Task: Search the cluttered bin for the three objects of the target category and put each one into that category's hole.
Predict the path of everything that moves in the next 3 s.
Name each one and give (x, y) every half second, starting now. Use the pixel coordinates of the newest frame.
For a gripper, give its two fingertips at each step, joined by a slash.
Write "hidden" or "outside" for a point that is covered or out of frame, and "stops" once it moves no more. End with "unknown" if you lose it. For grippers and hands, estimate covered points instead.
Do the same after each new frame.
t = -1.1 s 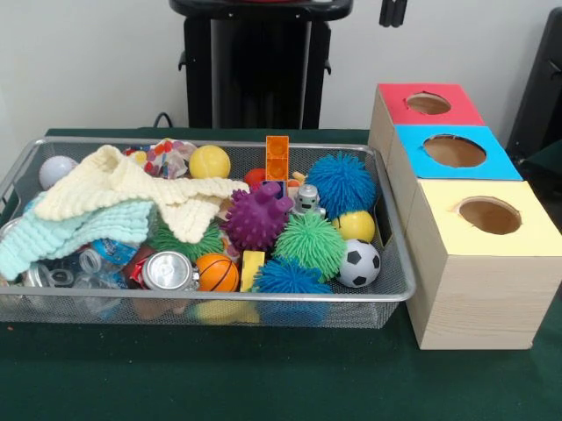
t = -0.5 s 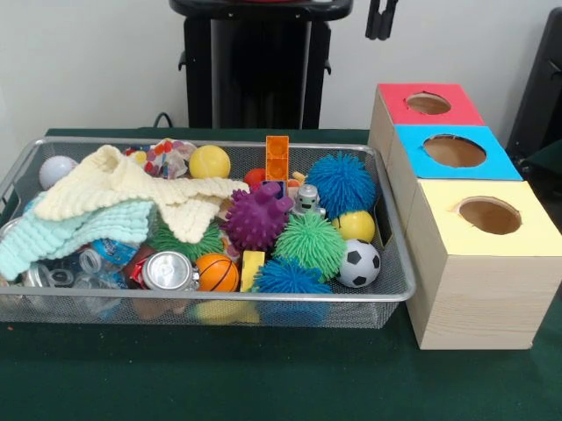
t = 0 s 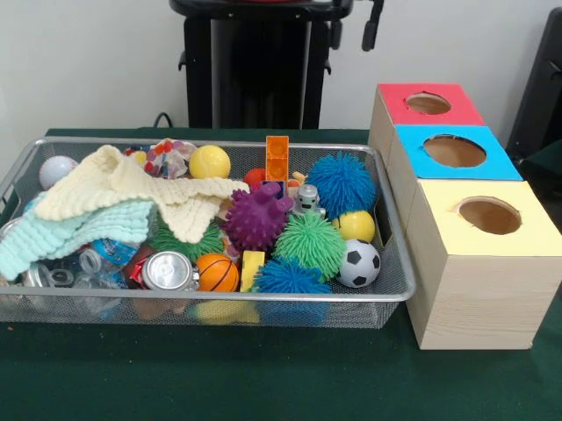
gripper: (358, 47)/(357, 47) (351, 52)/(319, 50) (328, 60)/(296, 57) (300, 81)/(265, 76) (285, 96)/(250, 90) (253, 117)/(219, 112) (230, 127)/(197, 120)

